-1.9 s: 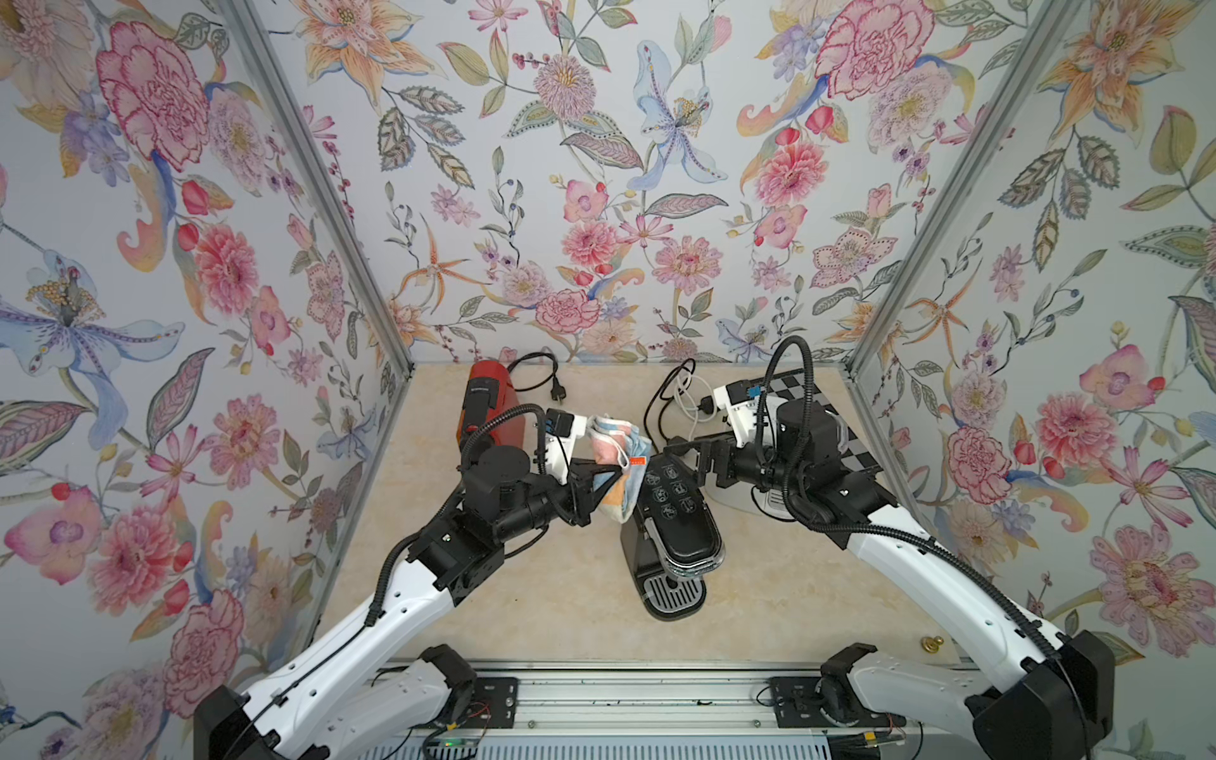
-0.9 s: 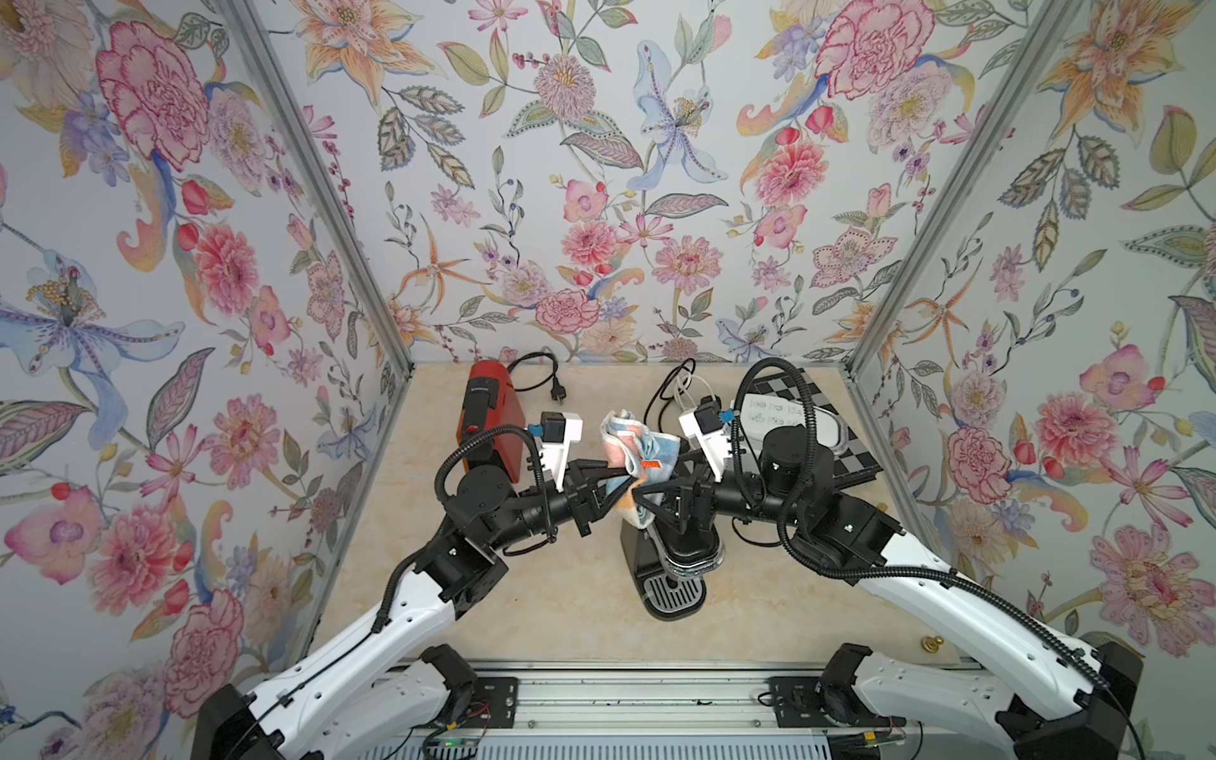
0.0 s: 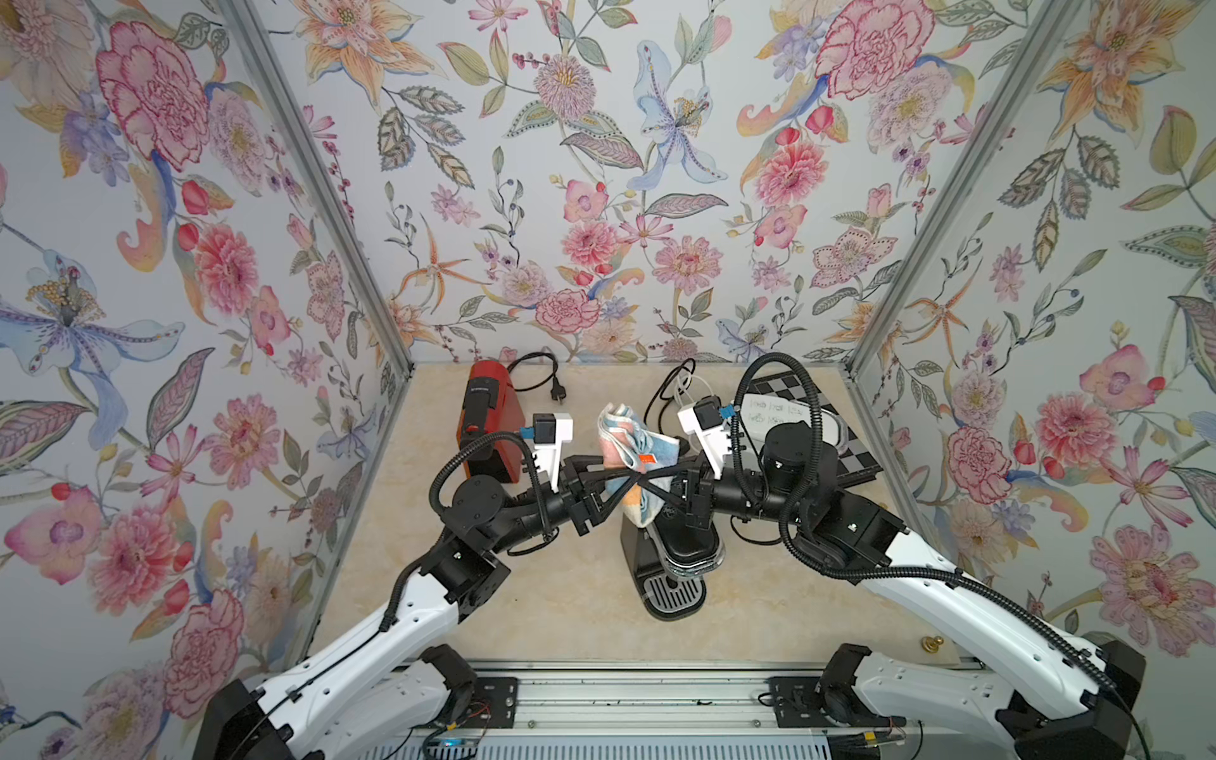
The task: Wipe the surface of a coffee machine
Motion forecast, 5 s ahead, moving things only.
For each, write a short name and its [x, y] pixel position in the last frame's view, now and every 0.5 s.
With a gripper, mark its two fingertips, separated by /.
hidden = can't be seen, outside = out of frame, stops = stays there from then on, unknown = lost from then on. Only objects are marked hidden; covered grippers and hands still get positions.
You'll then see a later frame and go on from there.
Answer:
pastel striped cloth: [636, 458] [673, 462] [685, 492] [668, 495] [650, 472] [678, 507] [687, 513] [695, 518] [701, 525] [706, 516] [698, 549]
robot's left gripper: [631, 460]/[640, 473] [613, 455]/[631, 487] [603, 456]/[622, 484] [593, 453]/[613, 476] [590, 455]/[613, 475] [593, 457]/[617, 473] [611, 465]/[633, 481] [631, 477]/[647, 487] [633, 463]/[651, 471] [628, 459]/[663, 469] [618, 455]/[657, 464]
robot's right gripper: [639, 477]/[640, 476] [686, 481]/[688, 480] [700, 521]/[702, 520] [692, 501]/[694, 500] [657, 490]/[659, 488] [698, 523]/[700, 521] [725, 505]/[727, 504] [712, 521]/[714, 520] [688, 546]/[690, 545] [701, 526]/[702, 526] [683, 563]/[685, 562]

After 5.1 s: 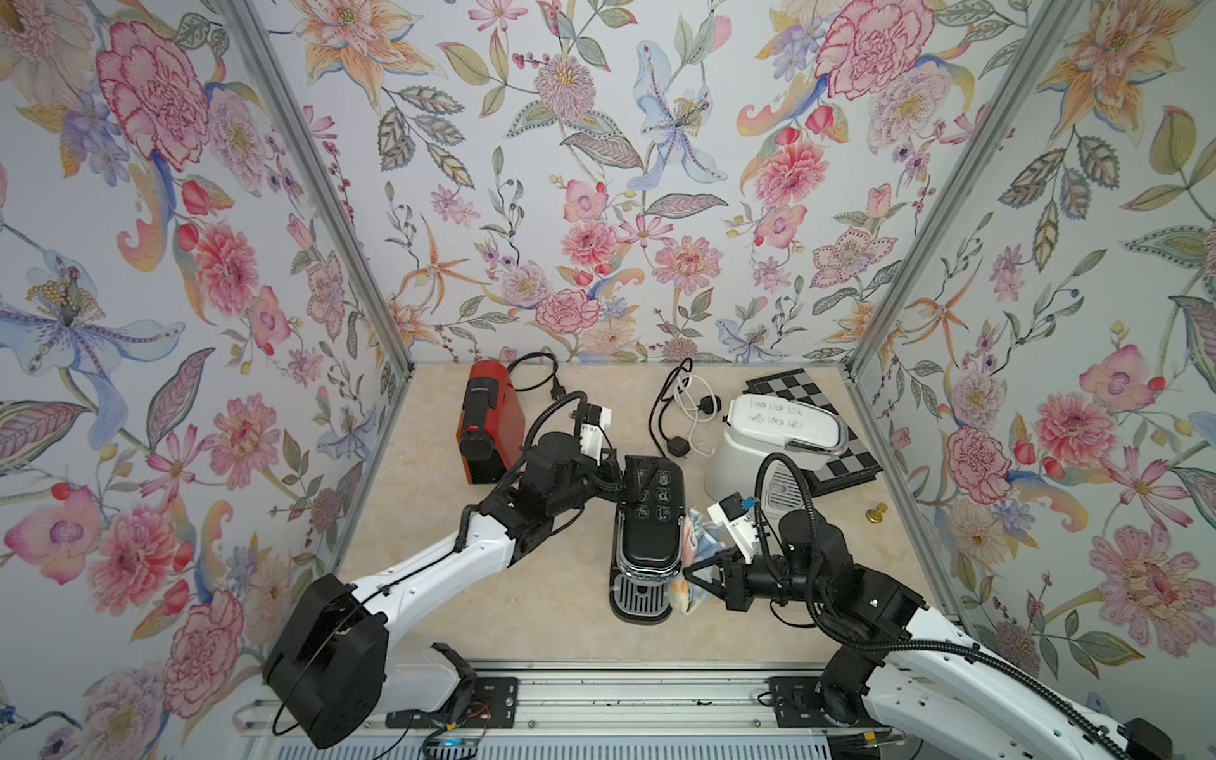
pastel striped cloth: [695, 559] [712, 529] [708, 514] [704, 528] [698, 511] [692, 493] [687, 479] [684, 482] [680, 529] [665, 581] [631, 615]
robot's right gripper: [683, 573]/[684, 572] [709, 535]/[710, 535] [696, 526]/[697, 525] [682, 547]/[683, 547] [667, 550]/[668, 549] [672, 520]/[673, 520] [673, 494]/[674, 493] [670, 501]/[671, 500] [672, 530]/[673, 529] [653, 599]/[654, 597] [623, 623]/[624, 620]

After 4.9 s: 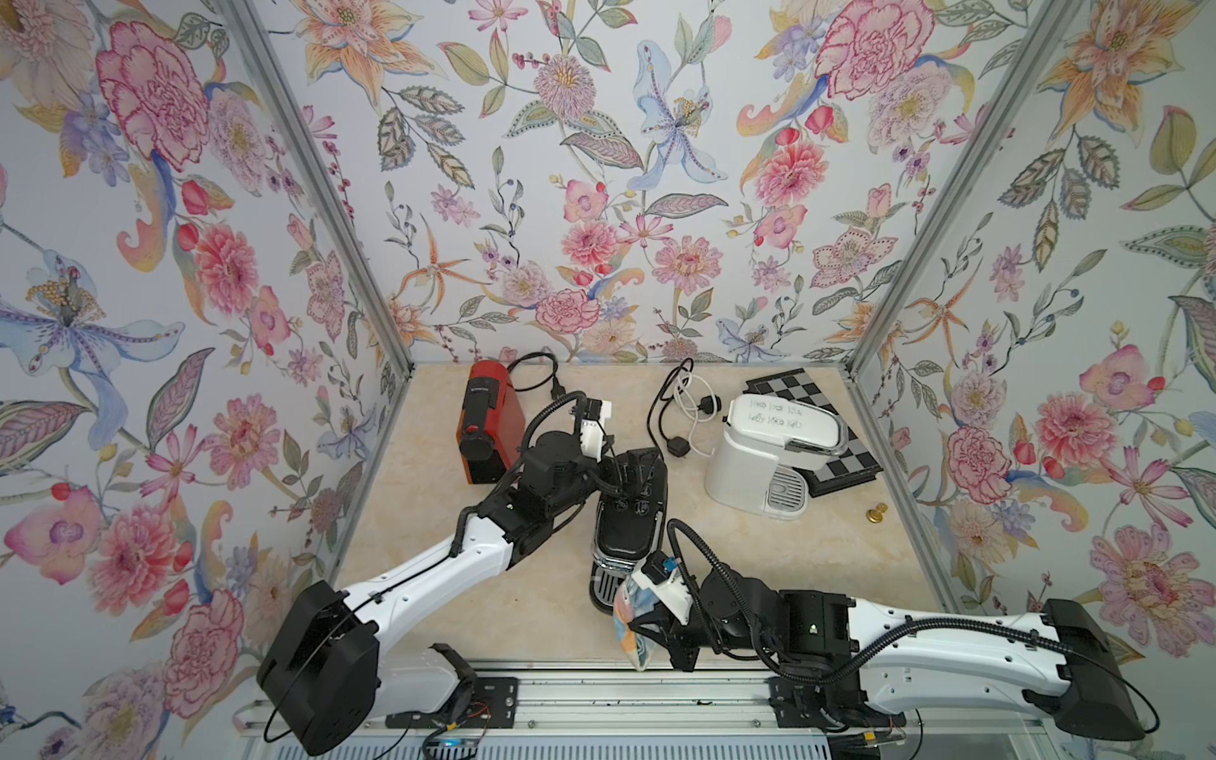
pastel striped cloth: [636, 616] [608, 612] [597, 610] [595, 605] [622, 600] [643, 605] [657, 619] [629, 604] [633, 510] [636, 479] [636, 475]
robot's left gripper: [615, 440]/[657, 453] [611, 442]/[653, 455] [609, 445]/[650, 457] [609, 446]/[651, 459] [611, 451]/[652, 464] [614, 455]/[655, 468] [606, 456]/[648, 469] [570, 442]/[612, 467] [577, 447]/[612, 490] [600, 457]/[625, 504] [605, 461]/[625, 502]
robot's right gripper: [630, 623]/[631, 621] [599, 616]/[601, 613] [582, 615]/[583, 612] [590, 614]/[591, 611] [632, 602]/[633, 600] [665, 612]/[666, 610] [669, 628]/[670, 626] [645, 619]/[645, 616] [637, 514]/[637, 512] [641, 485]/[642, 484] [634, 493]/[634, 492]

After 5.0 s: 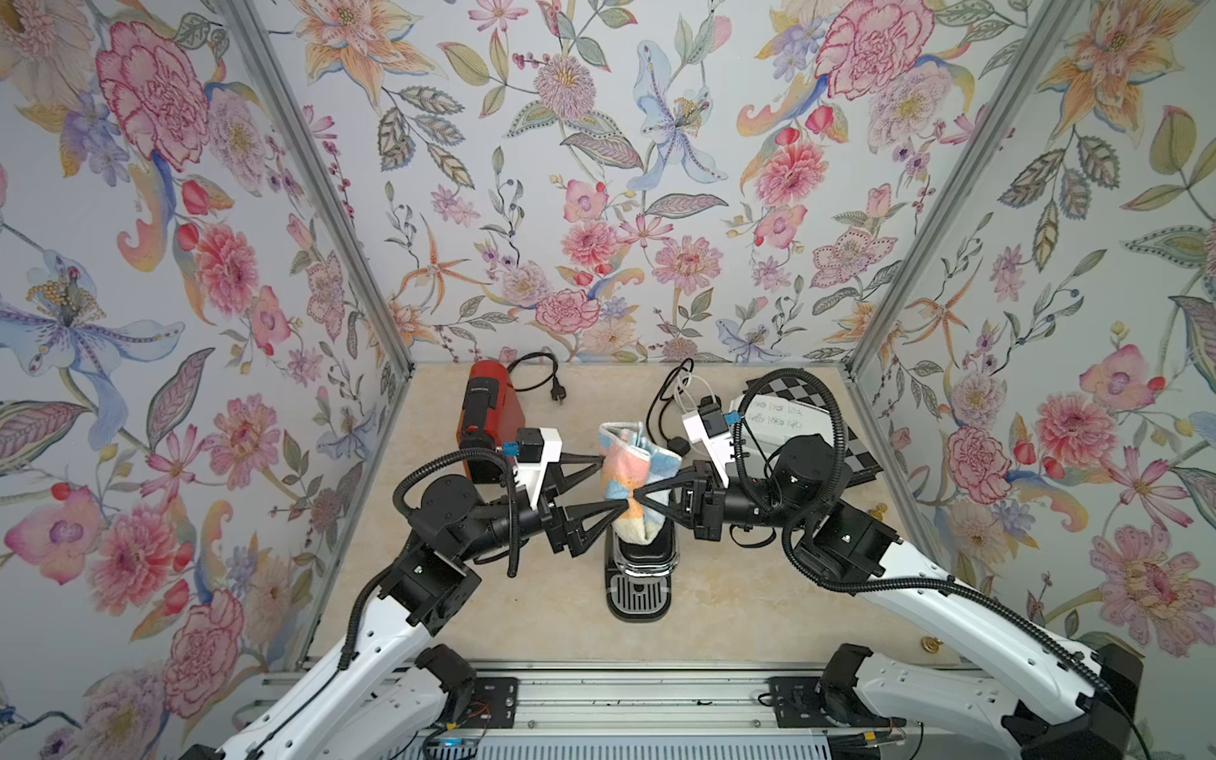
pastel striped cloth: [636, 475] [629, 484] [621, 502] [681, 570] [678, 602] [662, 607] [648, 598] [641, 582] [637, 572] stops
robot's left gripper: [605, 461]/[625, 502] [622, 492]/[624, 500] [612, 505]/[615, 512] [671, 581]/[674, 590] [677, 631]/[679, 640] [643, 611]/[646, 617] [649, 597]/[651, 602] [637, 576]/[639, 580] [633, 563]/[634, 567] [646, 557]/[646, 561] [643, 558]/[644, 562]
robot's right gripper: [634, 493]/[634, 492] [628, 502]/[627, 500] [676, 489]/[676, 456] [717, 449]/[729, 439] [688, 453]/[705, 445] [665, 467]/[688, 456] [653, 479]/[678, 466] [643, 490]/[669, 475] stops

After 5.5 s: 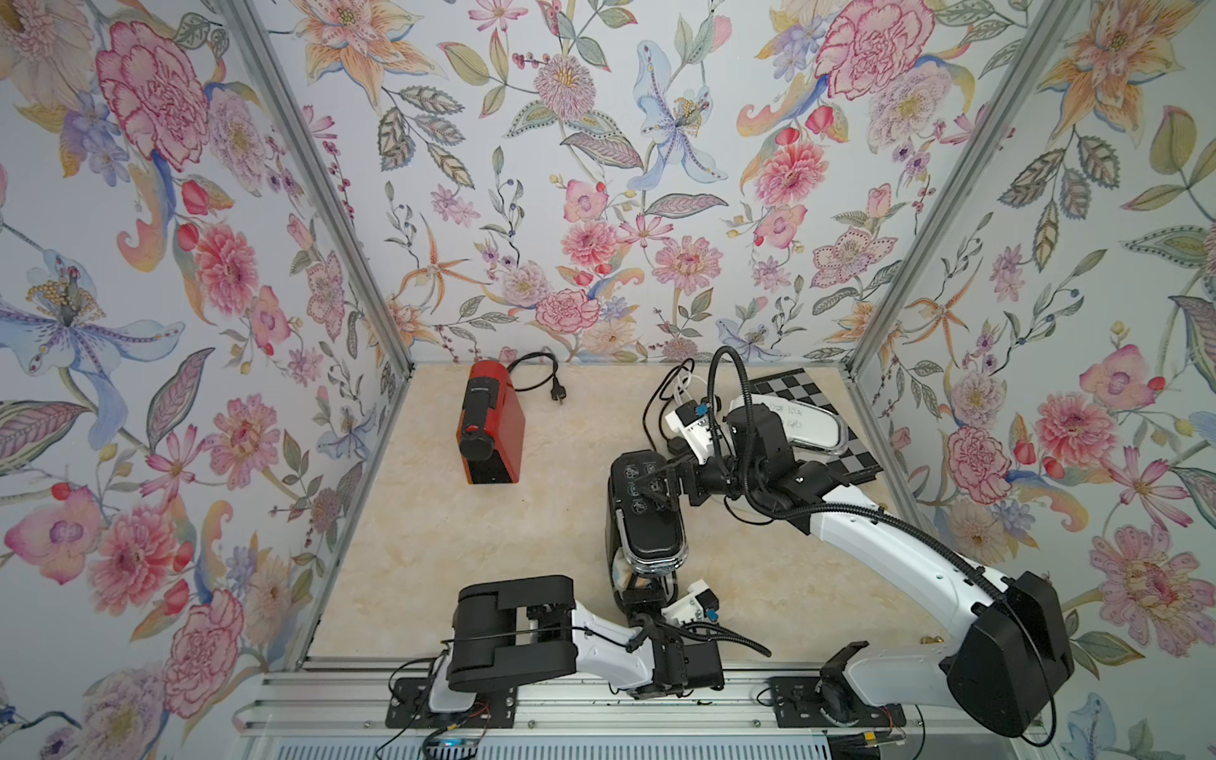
pastel striped cloth: [636, 570] [633, 569] [630, 568] [619, 565] [612, 562] [612, 562] [615, 562] [619, 564] [633, 568] [661, 560] [642, 564]
robot's left gripper: [640, 561]/[642, 565] [646, 555]/[648, 559] [643, 559]/[644, 564] [617, 558]/[618, 562] [616, 552]/[617, 556] [618, 558]/[619, 563] [623, 554]/[625, 558] [624, 561]/[625, 566] [636, 559]/[637, 563] [651, 560]/[653, 565] [641, 559]/[643, 564]

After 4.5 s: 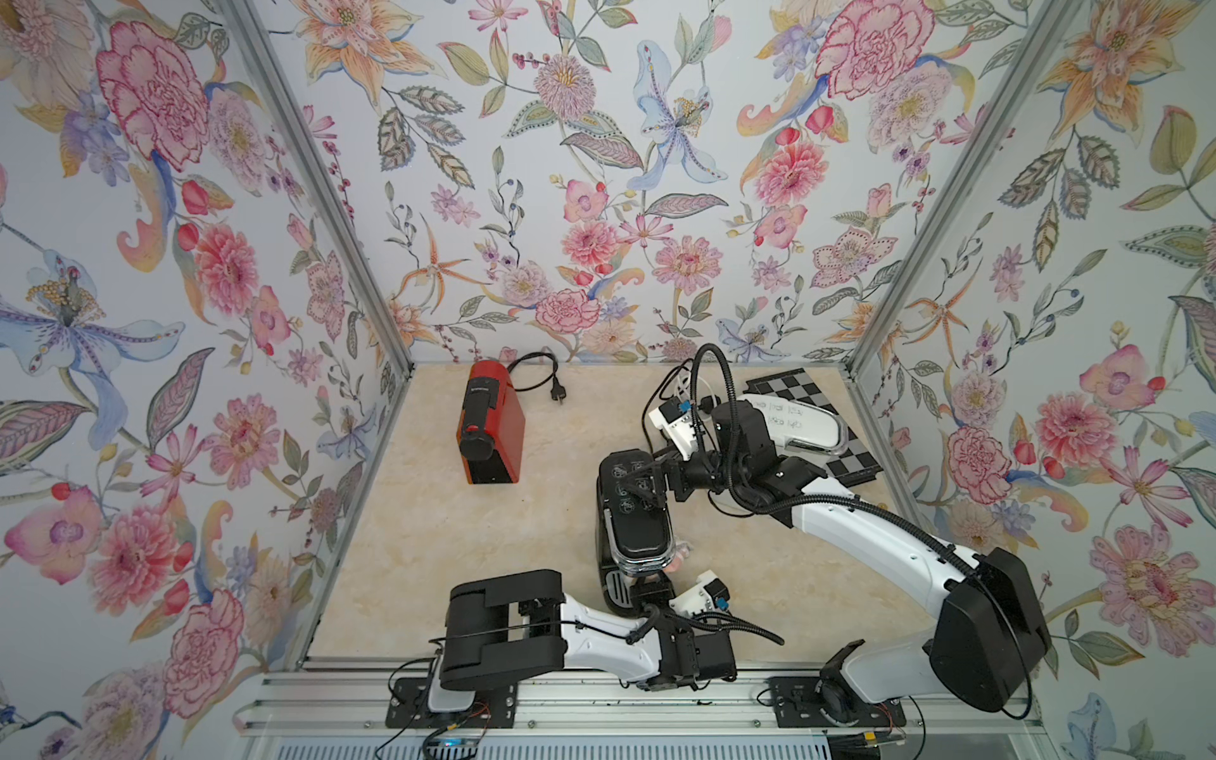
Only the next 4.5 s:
pastel striped cloth: [661, 560] [642, 564] [619, 568] [622, 568] [633, 568] [636, 566] [632, 563] [636, 554] [672, 538] [709, 522]
robot's left gripper: [651, 560]/[653, 565] [641, 559]/[643, 564] [625, 564]/[627, 569] [627, 562]/[629, 567] [636, 555]/[638, 560] [639, 555]/[641, 560] [630, 546]/[631, 549] [633, 552]/[635, 556] [693, 577]/[695, 583] [711, 554]/[714, 562]
robot's right gripper: [620, 484]/[644, 464] [620, 484]/[643, 464] [618, 484]/[641, 464] [617, 484]/[639, 463] [615, 481]/[637, 461] [615, 482]/[637, 461] [614, 483]/[635, 462] [614, 482]/[636, 462] [631, 472]/[652, 458] [692, 416]/[715, 404]

